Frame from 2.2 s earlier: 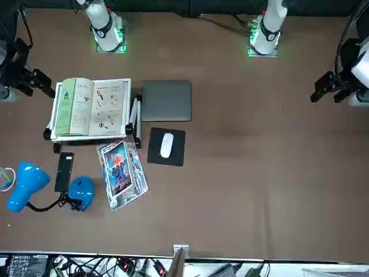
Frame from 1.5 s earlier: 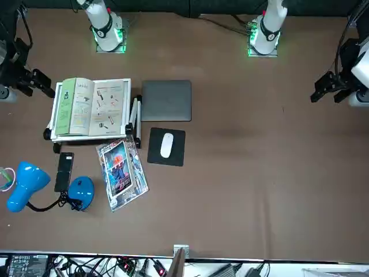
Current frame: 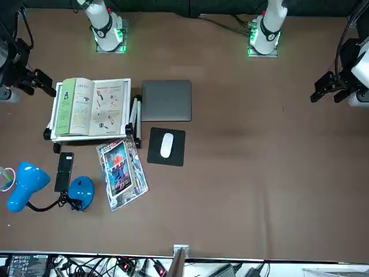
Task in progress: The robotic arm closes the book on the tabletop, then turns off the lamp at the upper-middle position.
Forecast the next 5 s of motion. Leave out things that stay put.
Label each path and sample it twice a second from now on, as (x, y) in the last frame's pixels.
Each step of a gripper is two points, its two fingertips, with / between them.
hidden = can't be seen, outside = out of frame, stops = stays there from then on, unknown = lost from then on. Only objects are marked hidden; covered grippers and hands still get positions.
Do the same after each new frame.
left gripper: (55, 95)/(32, 94) (50, 86)/(27, 84) (40, 74)/(21, 75) (34, 70)/(20, 74) (38, 79)/(31, 85) (47, 89)/(44, 96) (55, 96)/(54, 103) (57, 99)/(56, 106) (57, 100)/(56, 107) (58, 101)/(57, 108) (61, 102)/(59, 108)

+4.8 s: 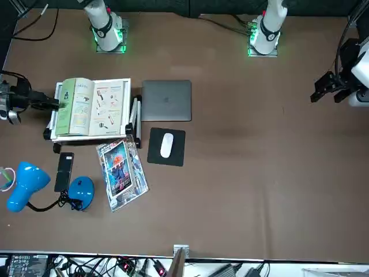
green illustrated book: (90, 107) (90, 107) (91, 107) (90, 107) (89, 107) (89, 106) (88, 105) (88, 104) (90, 103) (97, 103) (101, 105)
left gripper: (59, 102)/(58, 108) (62, 103)/(59, 109) (65, 103)/(61, 109) (65, 102)/(61, 107) (65, 101)/(62, 106) (66, 100)/(63, 104) (67, 100)/(65, 103) (69, 99)/(67, 102) (72, 98)/(71, 101) (84, 102)/(82, 105) (97, 105)/(96, 108)

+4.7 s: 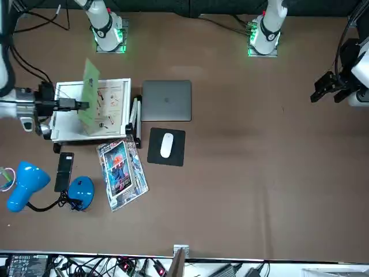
left gripper: (89, 104)/(88, 107) (101, 106)/(100, 109) (113, 107)/(111, 110) (118, 107)/(116, 109) (111, 103)/(109, 106) (113, 107)/(112, 110) (119, 111)/(117, 113) (122, 112)/(120, 114) (119, 112)/(118, 115) (112, 119)/(110, 121) (102, 128)/(100, 130)

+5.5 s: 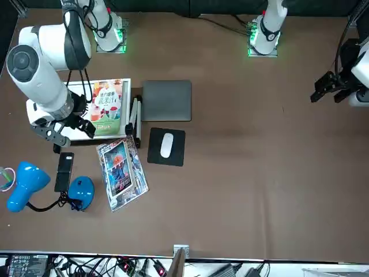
left gripper: (95, 134)/(92, 137) (91, 135)/(88, 138) (94, 139)/(91, 142) (100, 154)/(97, 157) (98, 169)/(95, 171) (97, 175)/(93, 177) (97, 177)/(94, 179) (96, 178)/(92, 181) (94, 179)/(91, 181) (91, 180)/(88, 182) (90, 181)/(87, 183)

